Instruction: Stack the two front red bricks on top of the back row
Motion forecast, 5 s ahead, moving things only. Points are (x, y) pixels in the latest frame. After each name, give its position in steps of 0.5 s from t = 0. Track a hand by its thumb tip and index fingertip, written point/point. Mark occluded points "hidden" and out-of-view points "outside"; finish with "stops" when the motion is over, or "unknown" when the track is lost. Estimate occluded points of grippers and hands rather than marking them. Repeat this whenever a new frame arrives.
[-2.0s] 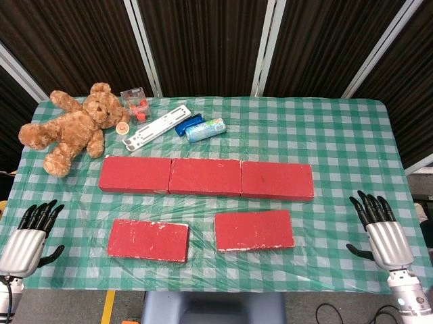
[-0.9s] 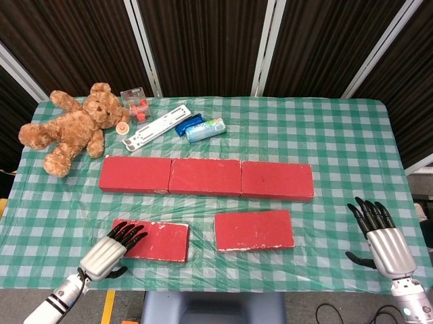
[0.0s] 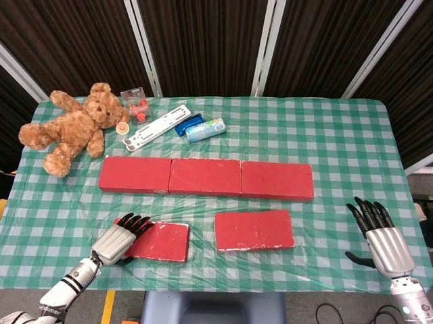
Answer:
red brick: (148, 240) (149, 240) (150, 240) (150, 238) (150, 238) (150, 236) (146, 233) (141, 219) (147, 184) (157, 169) (166, 170)
left robot hand: (133, 258)/(154, 224) (131, 257)/(153, 223) (131, 256)/(153, 223) (132, 254)/(155, 221) (133, 253)/(156, 219) (133, 252)/(156, 219) (131, 250)/(150, 215) (127, 238)/(145, 202) (133, 204)/(150, 167) (145, 188)/(160, 153) (153, 187)/(168, 152)

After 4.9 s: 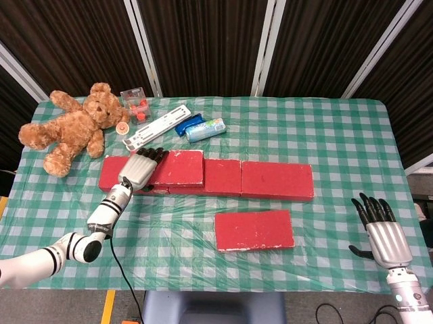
left robot hand: (153, 187)/(168, 152) (155, 188)/(170, 154) (155, 189)/(170, 156) (154, 191)/(170, 157) (155, 191)/(170, 157) (154, 191)/(170, 159) (154, 194)/(171, 161) (112, 226)/(123, 190) (84, 243)/(89, 205) (78, 242)/(81, 204) (77, 242)/(79, 203)
right robot hand: (350, 246)/(352, 199) (350, 246)/(352, 199) (350, 246)/(353, 198) (350, 246)/(353, 198) (351, 246)/(353, 198) (351, 246)/(354, 199) (348, 248)/(349, 200) (319, 257)/(311, 210) (283, 258)/(269, 213) (260, 253)/(246, 210) (254, 250)/(241, 208)

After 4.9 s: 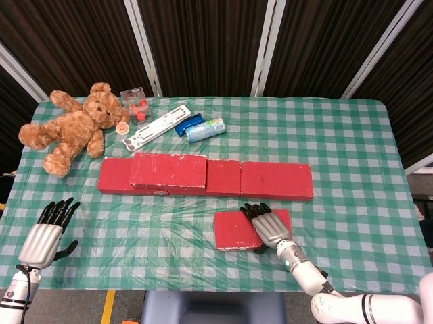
red brick: (253, 229) (254, 227) (261, 189) (266, 159) (253, 169) (250, 171) (247, 173) (245, 174) stops
right robot hand: (254, 251)/(240, 209) (254, 248)/(242, 205) (260, 213)/(252, 165) (265, 180)/(254, 136) (254, 189)/(242, 149) (250, 191)/(239, 151) (246, 193)/(236, 152) (244, 193)/(234, 153) (243, 194)/(233, 153) stops

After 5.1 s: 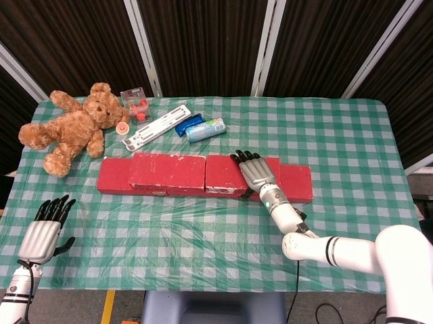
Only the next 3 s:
right robot hand: (241, 196)/(231, 155) (246, 194)/(237, 152) (286, 194)/(276, 150) (297, 205)/(287, 167) (290, 209)/(280, 173) (302, 208)/(293, 165) (350, 240)/(358, 193)

